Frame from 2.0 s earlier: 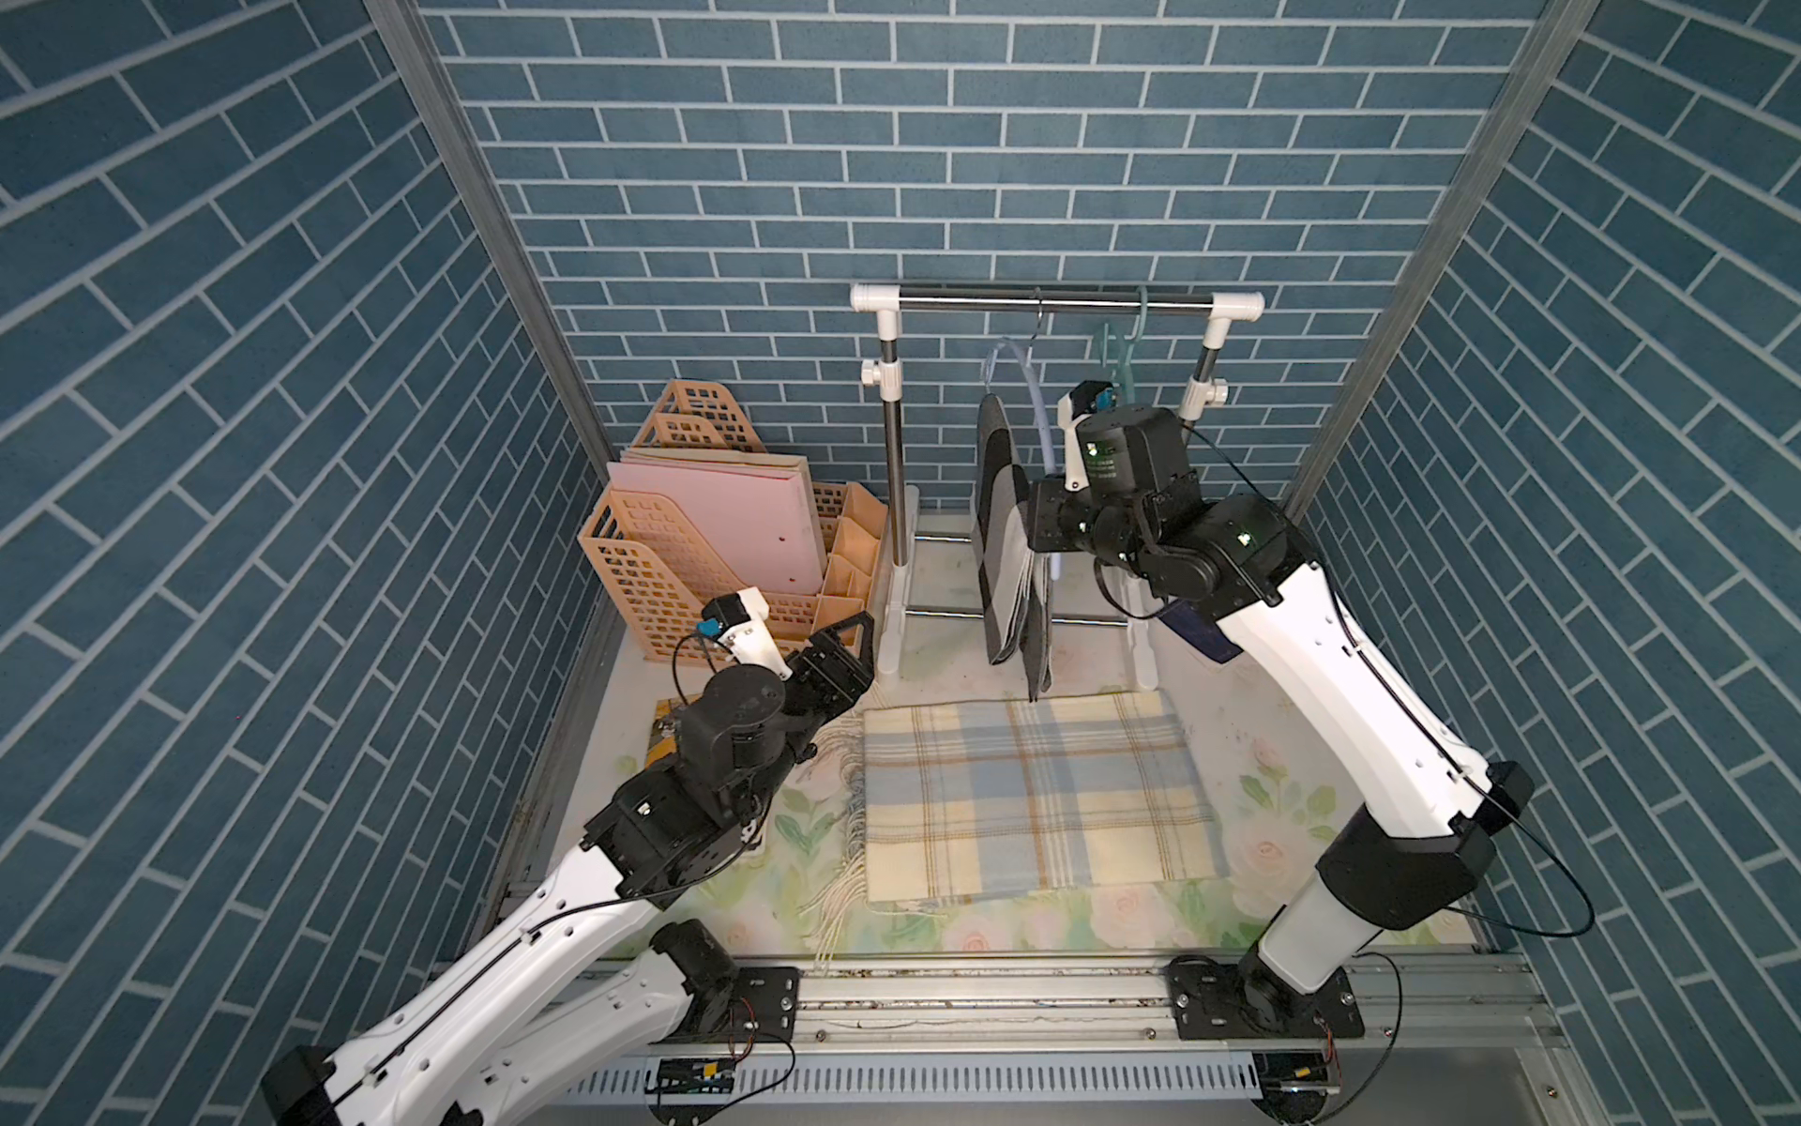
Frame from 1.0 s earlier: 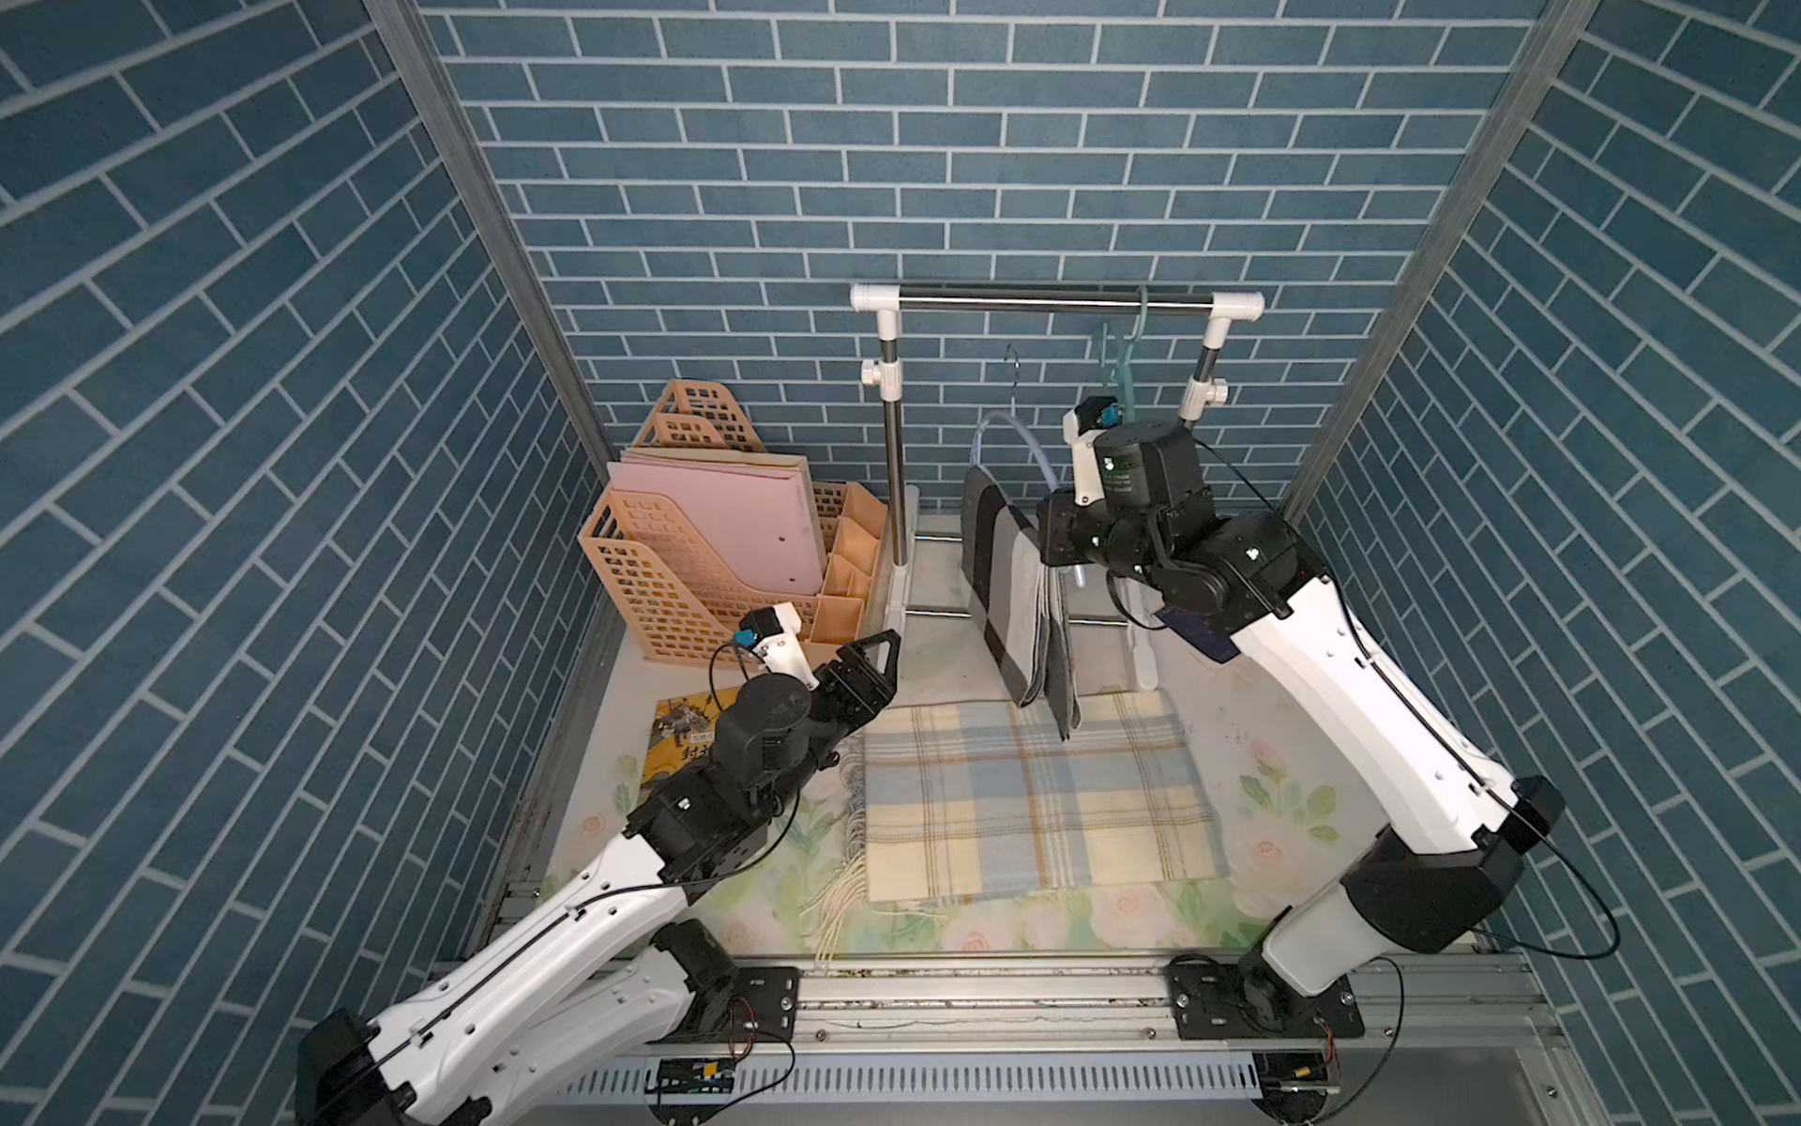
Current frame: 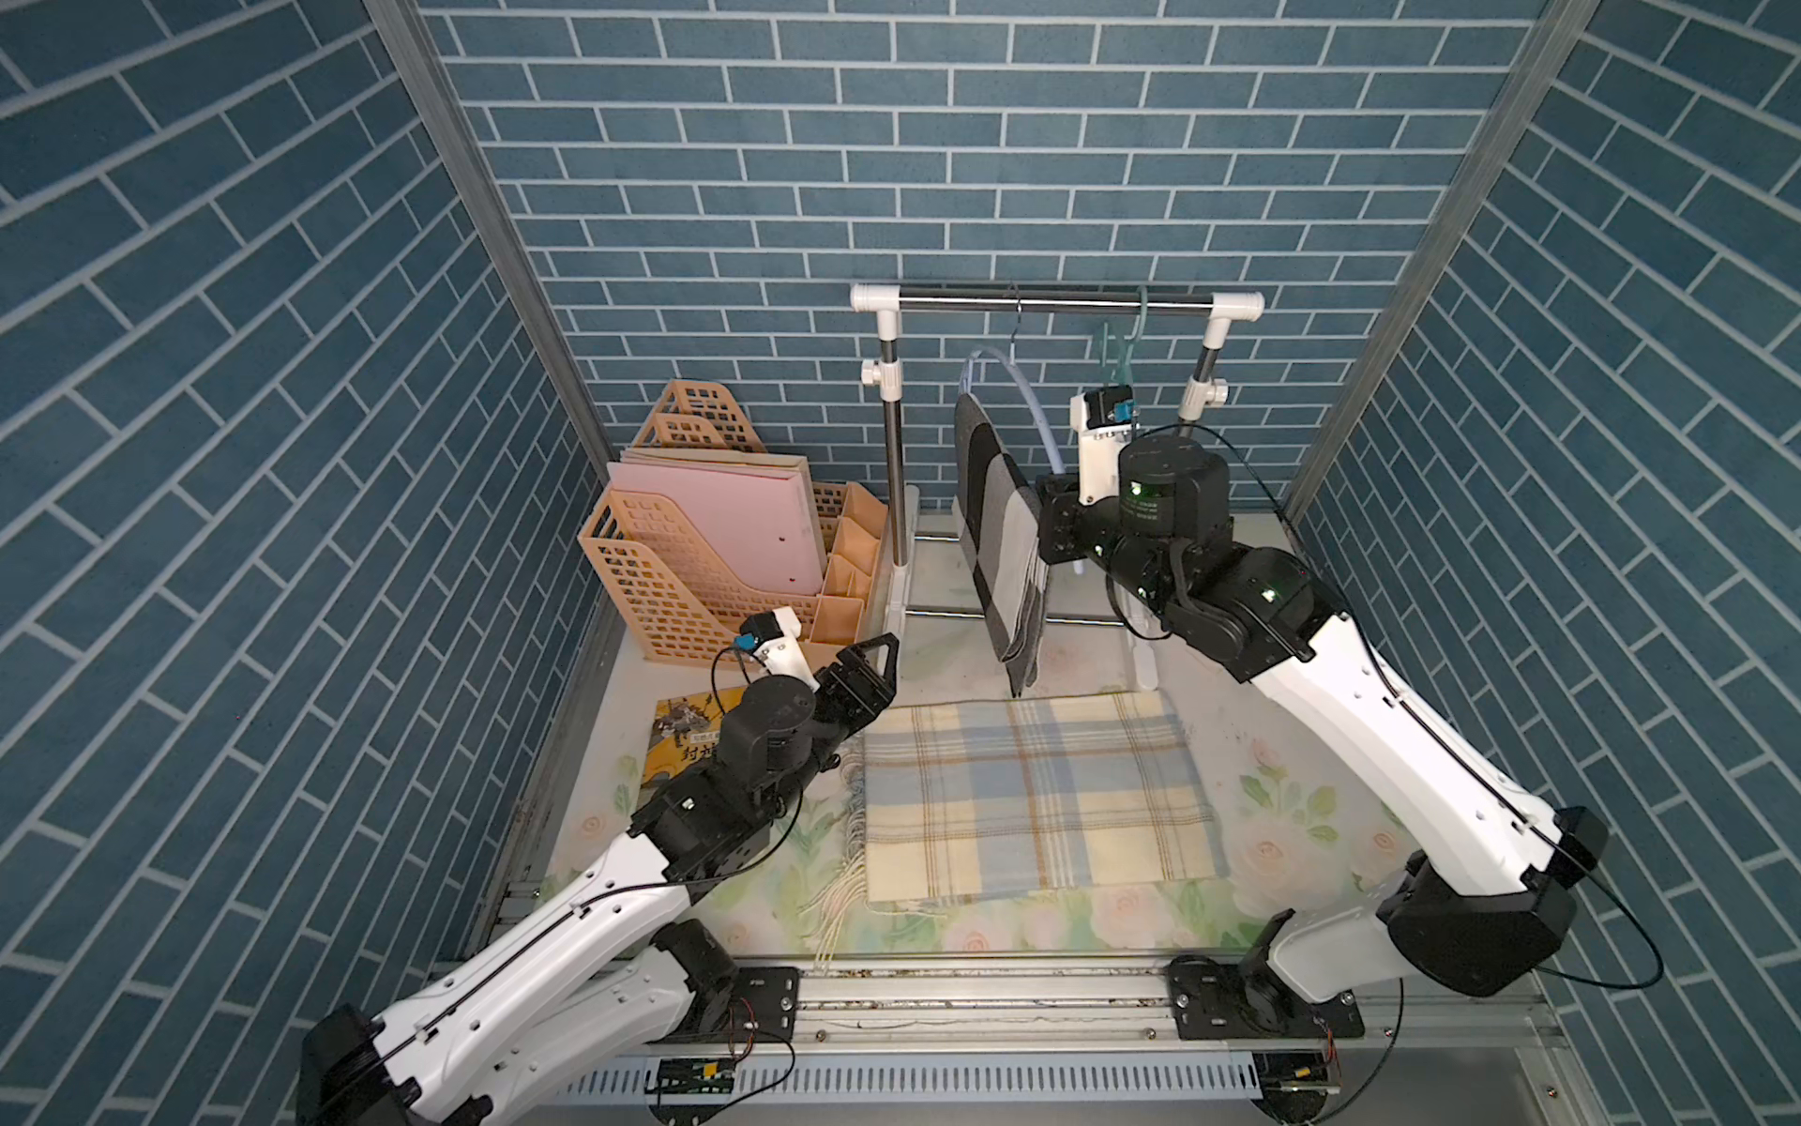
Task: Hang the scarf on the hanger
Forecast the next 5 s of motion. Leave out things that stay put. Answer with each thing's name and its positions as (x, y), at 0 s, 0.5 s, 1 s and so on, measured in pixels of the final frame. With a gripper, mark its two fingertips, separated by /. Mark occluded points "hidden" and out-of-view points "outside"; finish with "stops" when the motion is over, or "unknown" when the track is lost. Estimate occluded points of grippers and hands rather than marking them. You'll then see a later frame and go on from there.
light blue hanger: (1016, 417) (997, 410) (967, 409) (951, 429) (939, 468) (938, 463) (960, 392) (966, 377) (965, 370) (953, 408) (958, 410)
black and white checked scarf: (1002, 543) (983, 527) (958, 518) (948, 534) (939, 572) (938, 580) (961, 504) (950, 485) (956, 477) (944, 508) (951, 511)
robot's right gripper: (1038, 479)/(1047, 478) (1003, 468)/(1012, 467) (962, 469)/(971, 469) (951, 482)/(960, 482) (940, 516)/(948, 516) (957, 531)/(966, 529) (961, 471)/(971, 470) (963, 436)/(973, 436) (956, 427)/(965, 428) (946, 465)/(955, 465) (915, 469)/(972, 472)

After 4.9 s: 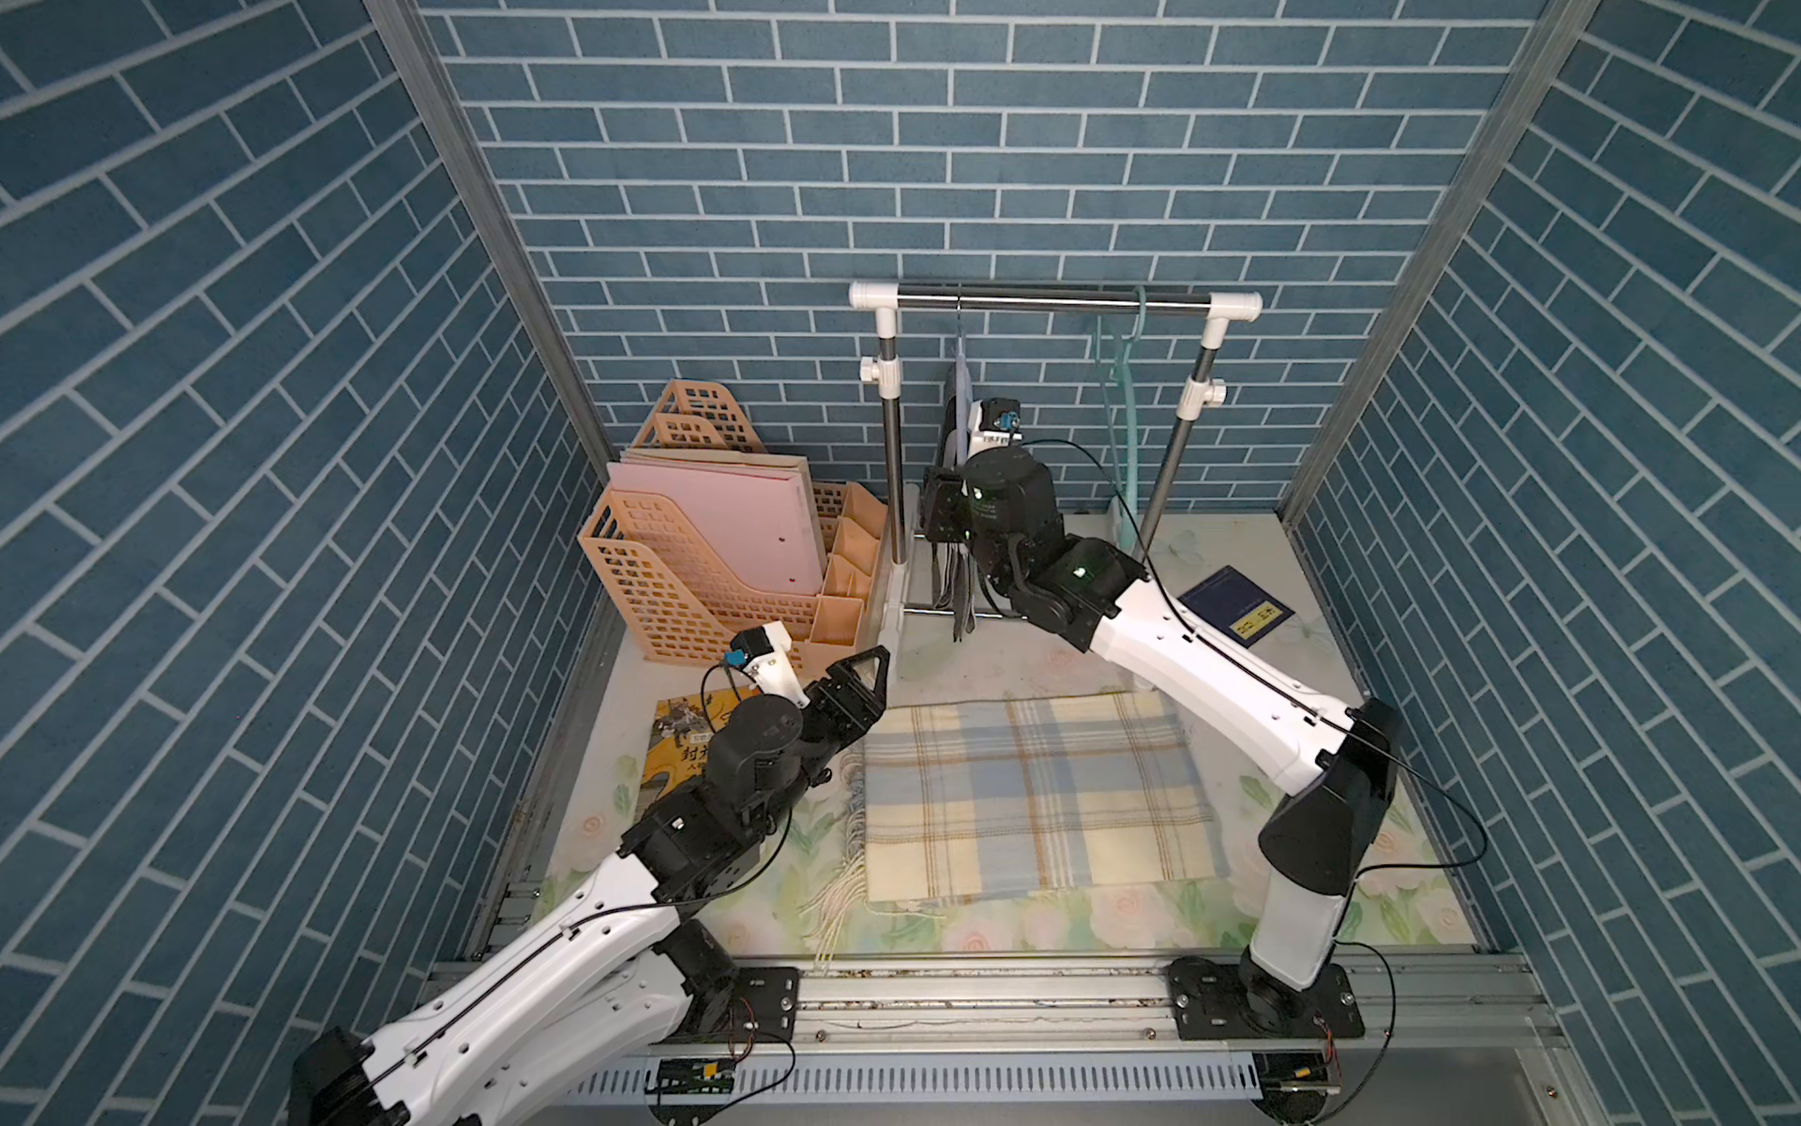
teal hanger: (1123, 422) (1123, 422) (1123, 422) (1126, 422) (1128, 422) (1135, 422) (1150, 411) (1170, 496) (1120, 622) (1101, 672) (1115, 703)
robot's left gripper: (858, 674)/(886, 651) (849, 683)/(881, 660) (834, 704)/(876, 681) (859, 742)/(900, 726) (851, 743)/(893, 728) (859, 745)/(901, 730) (854, 741)/(897, 727) (857, 714)/(899, 699) (921, 713)/(962, 702) (1044, 677)/(1096, 660) (1093, 617)/(1168, 598)
robot's right gripper: (923, 471)/(965, 473) (929, 487)/(1004, 487) (1064, 609)/(1136, 589) (1130, 536)/(1216, 541) (1112, 462)/(1173, 470) (1133, 451)/(1142, 452) (1157, 436)/(1166, 437) (1191, 547)/(1201, 547) (1144, 716)/(1152, 714) (1116, 745)/(1125, 743) (1110, 745)/(1119, 743)

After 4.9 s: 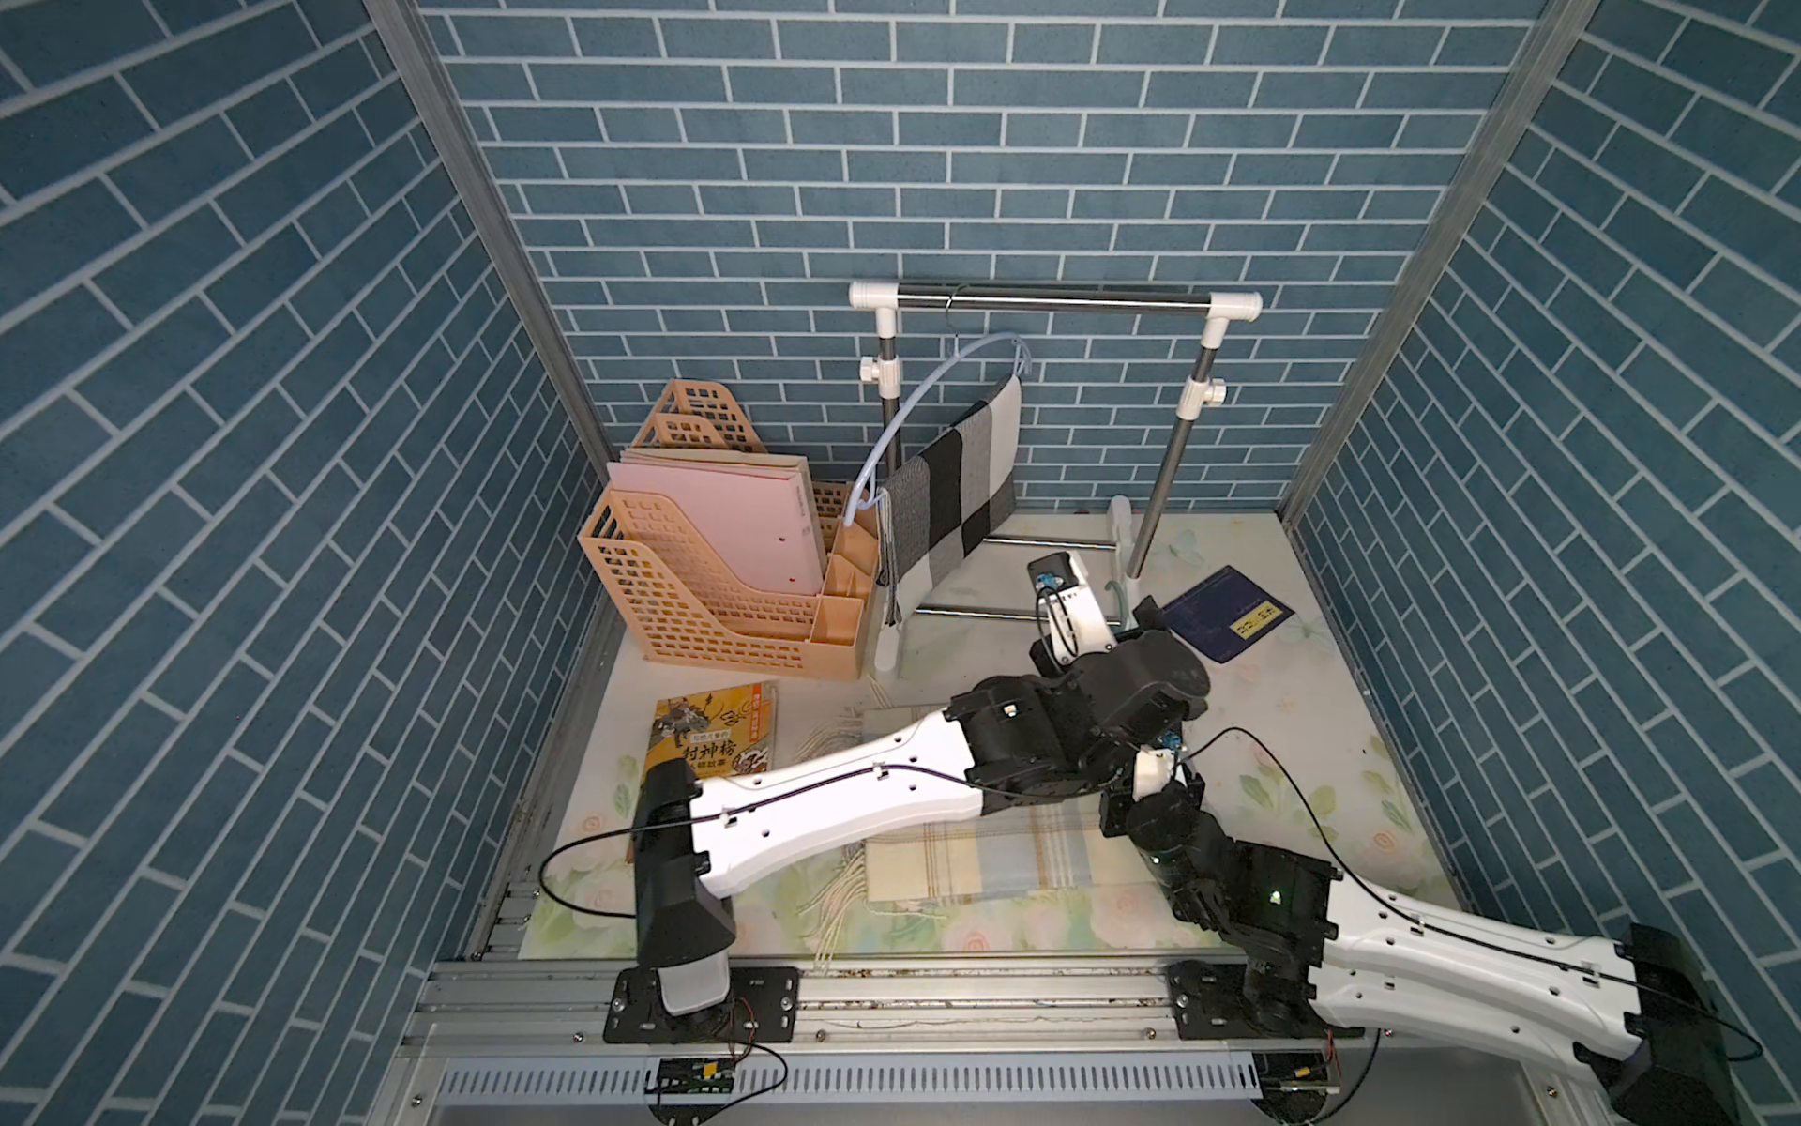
teal hanger: (1117, 704) (1109, 698) (1103, 698) (1093, 702) (1058, 721) (1024, 763) (1022, 789) (1030, 791) (1022, 793) stops
cream and blue plaid scarf: (1030, 797) (1030, 797) (1030, 797) (1030, 797) (1030, 797) (1030, 797) (1030, 797) (1030, 797) (1026, 797) (1009, 793) (986, 791)
robot's left gripper: (1081, 624)/(1151, 603) (1087, 612)/(1142, 605) (1104, 608)/(1124, 606) (1104, 606)/(1111, 605) (1073, 609)/(1079, 608) (989, 677)/(995, 676) (992, 715)/(997, 714) (991, 717)/(996, 716) (976, 732)/(982, 732) (968, 736)/(973, 735) (964, 744)/(969, 743)
robot's right gripper: (1111, 743)/(1121, 742) (1109, 742)/(1119, 741) (1105, 742)/(1114, 741) (1100, 743)/(1113, 741) (1042, 751)/(1113, 723) (1120, 687)/(1180, 696) (1171, 729)/(1212, 749) (1170, 749)/(1203, 764) (1178, 754)/(1180, 755) (1123, 730)/(1125, 731) (1040, 740)/(1041, 740)

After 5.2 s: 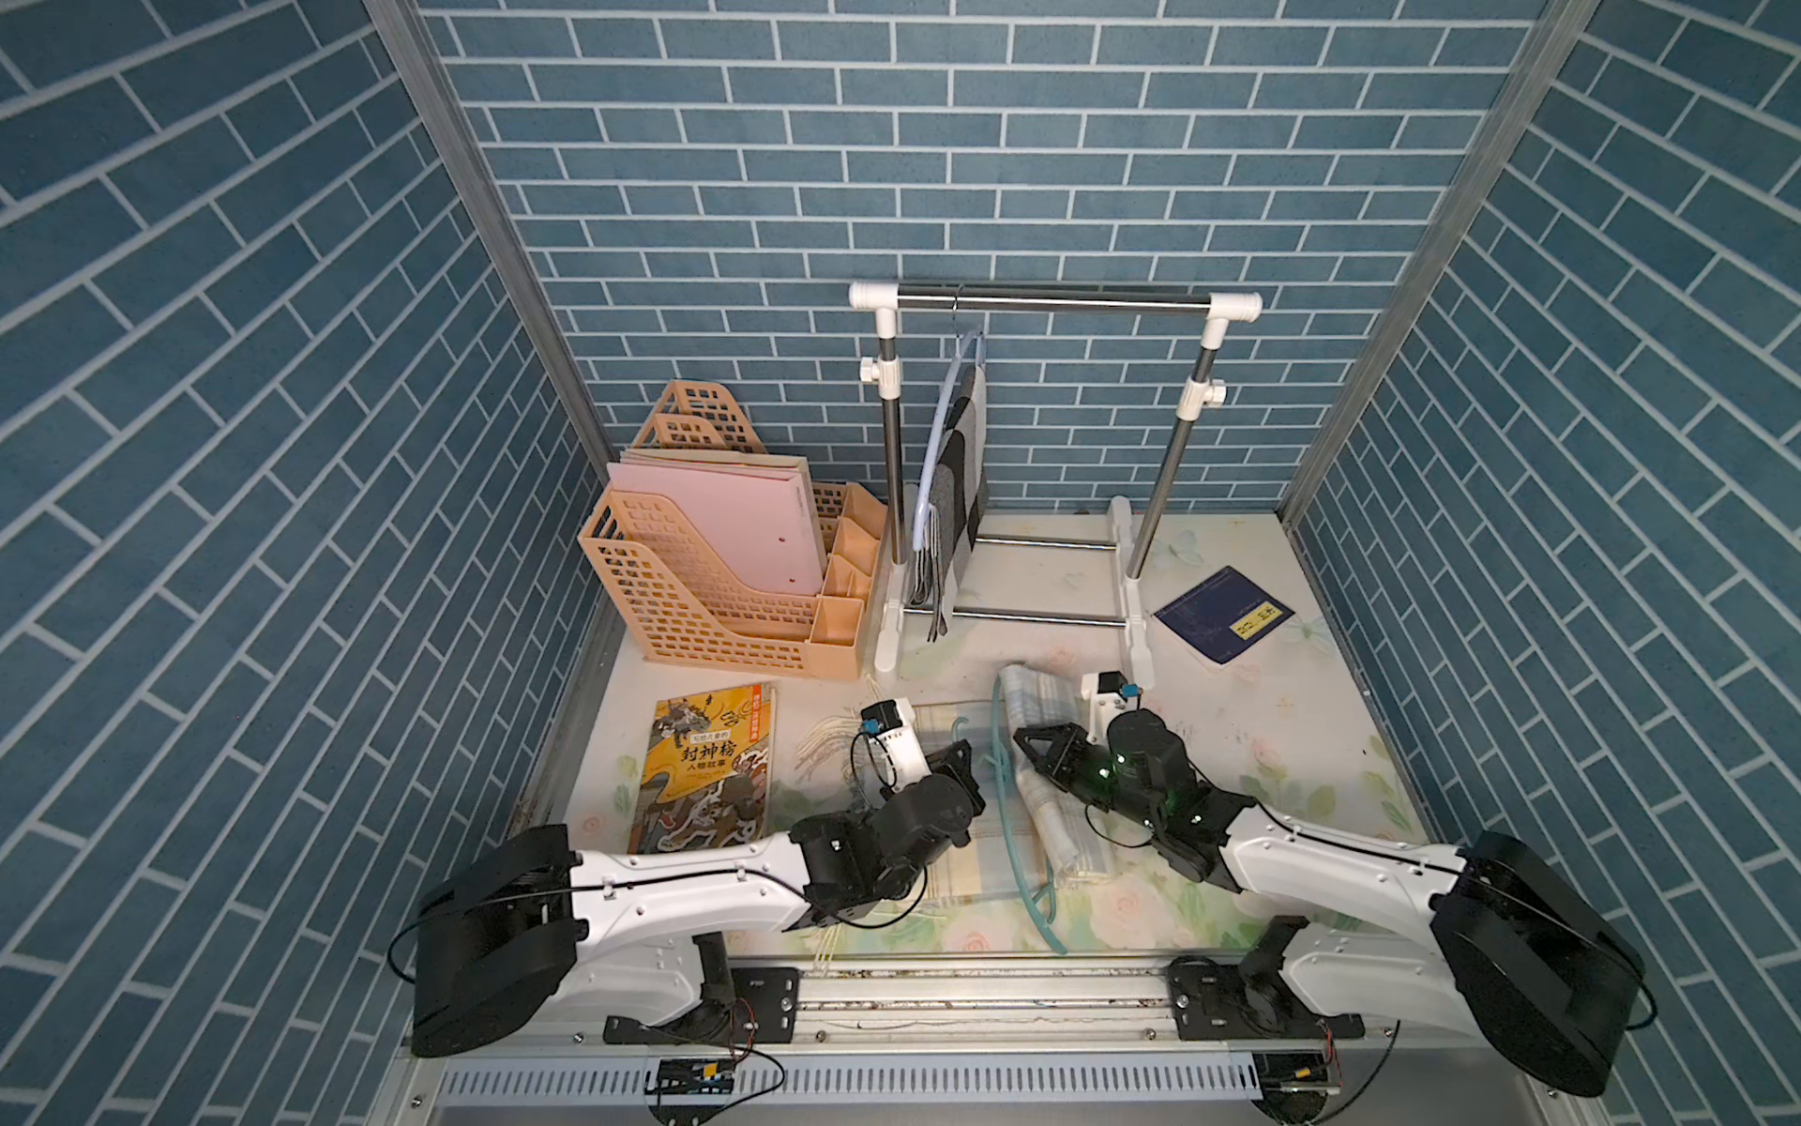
robot's left gripper: (963, 747)/(968, 746) (922, 771)/(927, 769) (920, 770)/(925, 768) (919, 768)/(923, 766) (966, 742)/(971, 740) (987, 729)/(993, 728) (1002, 724)/(1007, 723) (1007, 722)/(1013, 721) (986, 735)/(1042, 728) (933, 742)/(1001, 728) (970, 779)/(1016, 767)
robot's right gripper: (1018, 734)/(1018, 735) (1003, 748)/(1004, 749) (972, 749)/(986, 761) (983, 717)/(1015, 731) (1000, 770)/(1017, 771) (999, 764)/(1024, 768) (1032, 763)/(1065, 761) (1003, 774)/(1042, 766) (1024, 760)/(1057, 758) stops

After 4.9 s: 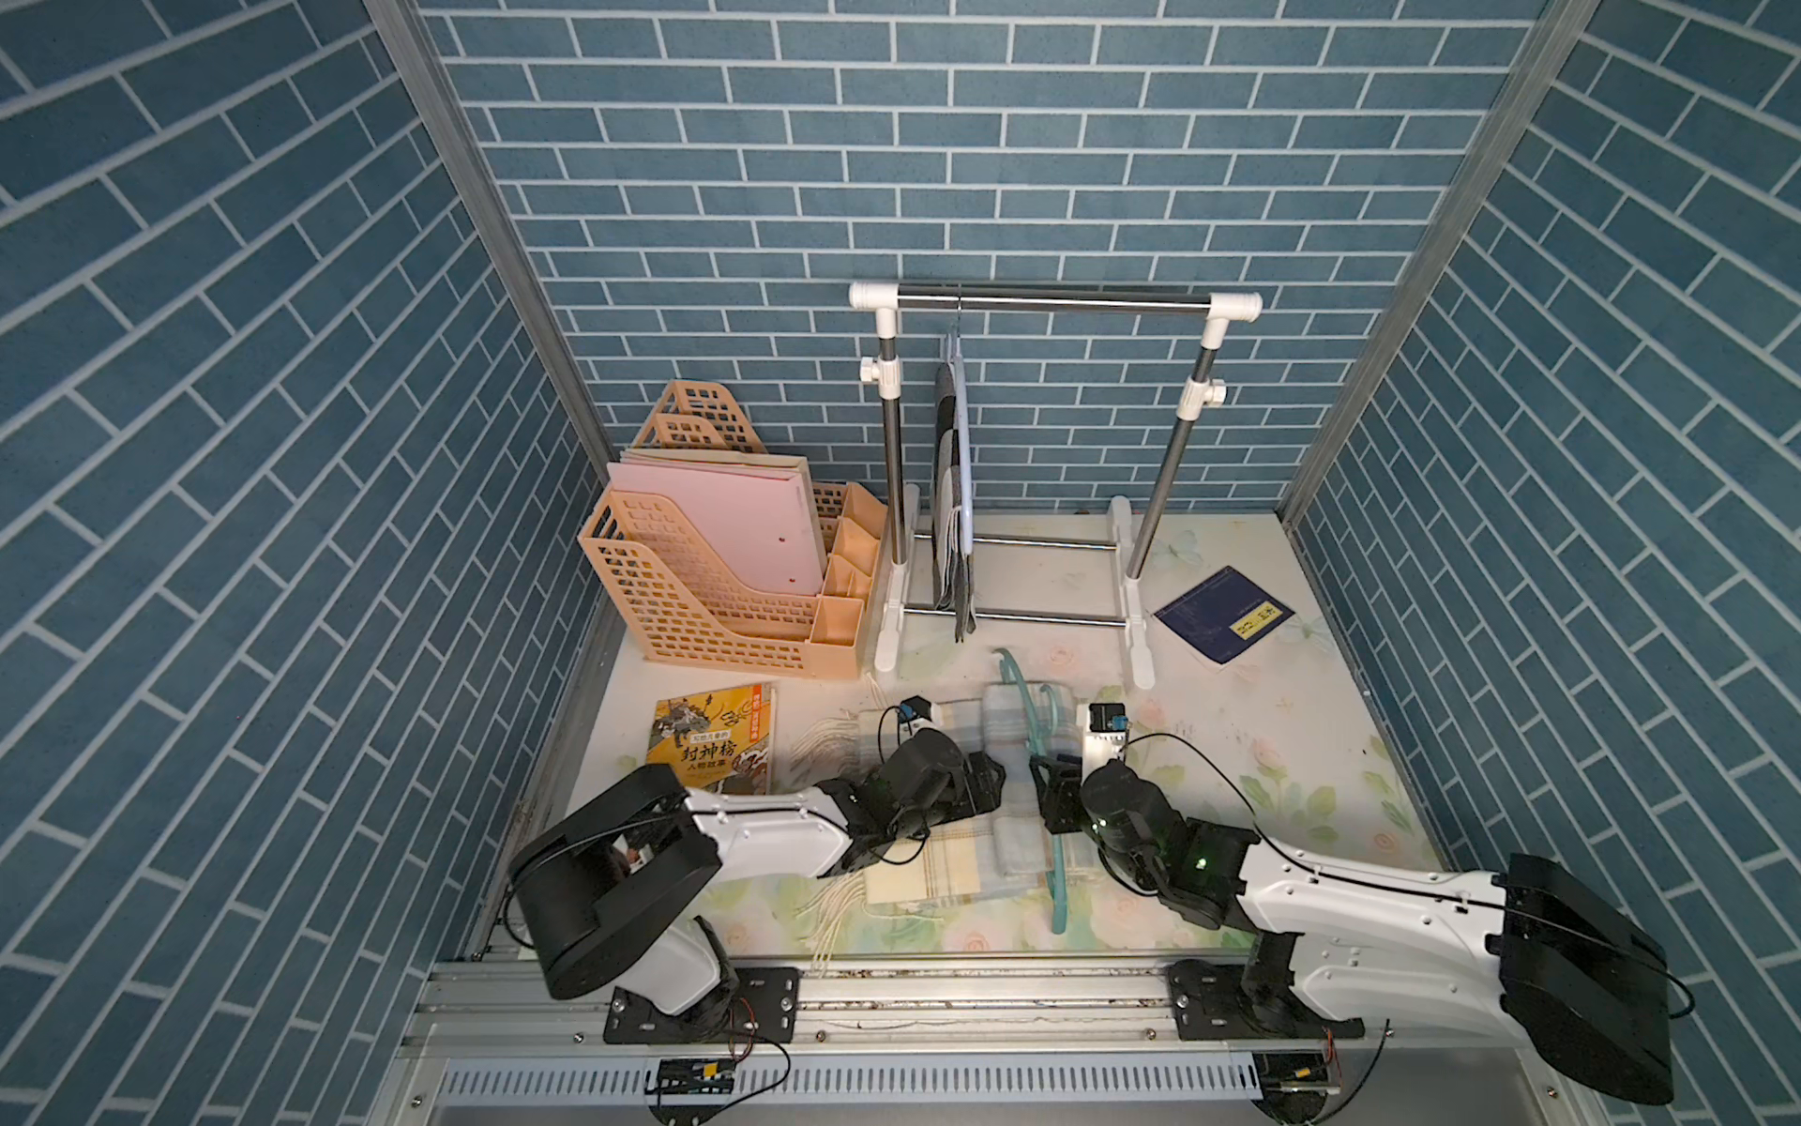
robot's left gripper: (950, 786)/(1003, 772) (990, 777)/(1022, 768) stops
robot's right gripper: (1032, 760)/(1058, 759) (1033, 762)/(1058, 761) (1033, 763)/(1058, 761) (1024, 747)/(1061, 744) (1017, 752)/(1054, 743) (1011, 800)/(1048, 782) (1038, 791)/(1076, 779) (1050, 766)/(1087, 763) (1119, 733)/(1152, 749) (1120, 773)/(1145, 798) (1127, 753)/(1142, 772)

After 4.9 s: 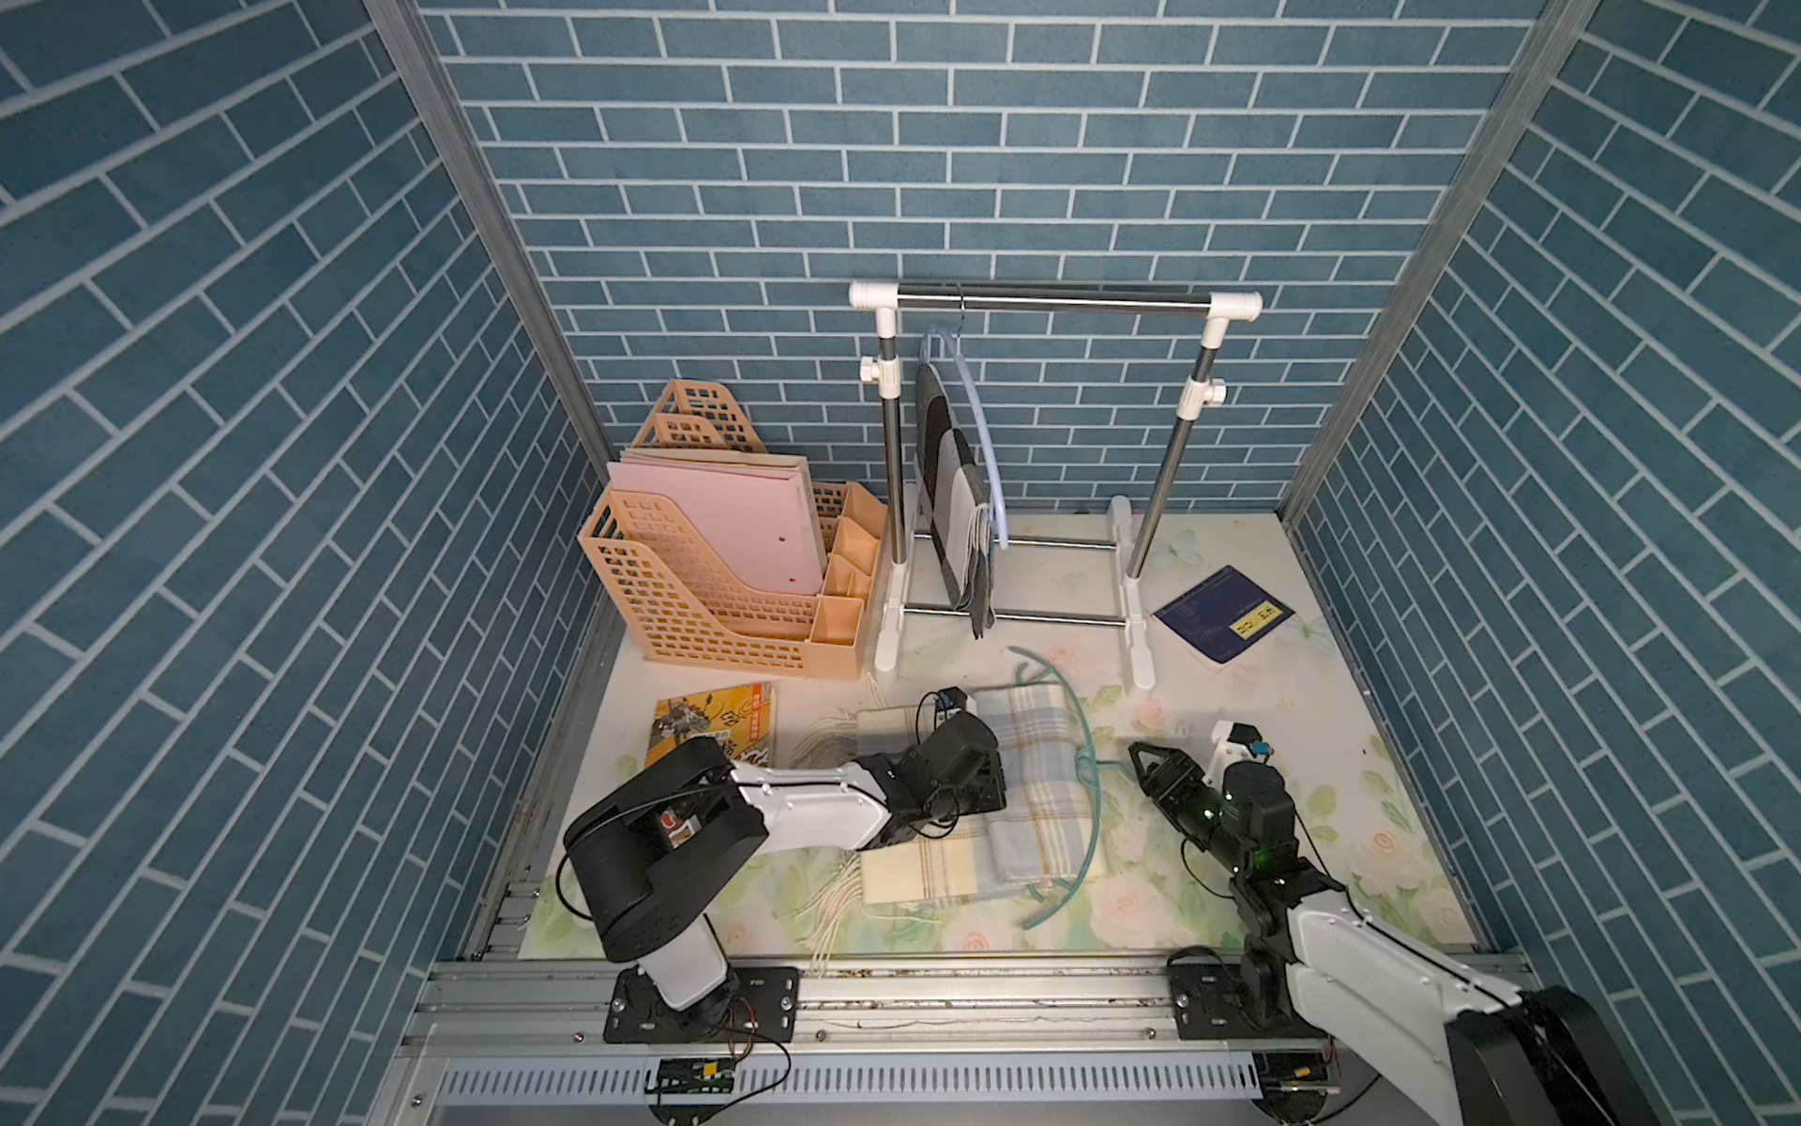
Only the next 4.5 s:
teal hanger: (1072, 780) (1065, 775) (1058, 770) (1045, 776) (1036, 782) (1028, 788) (1025, 788) (1015, 775) (1027, 751) (1043, 721)
cream and blue plaid scarf: (962, 794) (960, 795) (958, 796) (944, 797) (930, 799) (916, 805) (915, 805) (917, 803) (933, 787) (967, 774)
robot's left gripper: (997, 780)/(1001, 780) (994, 777)/(998, 776) (947, 768)/(951, 767) (880, 784)/(883, 783) (858, 788)/(862, 787) (829, 818)/(850, 809) (834, 764)/(882, 745) (879, 805)/(905, 794) (877, 743)/(918, 728) (960, 686)/(997, 674)
robot's right gripper: (1131, 748)/(1147, 769) (1126, 738)/(1128, 740) (1127, 689)/(1129, 690) (1077, 706)/(1081, 707) (1065, 714)/(1068, 715) (1047, 717)/(1051, 718) (1044, 716)/(1048, 716) (1048, 717)/(1051, 718) (1054, 685)/(1057, 686) (1055, 638)/(1059, 638)

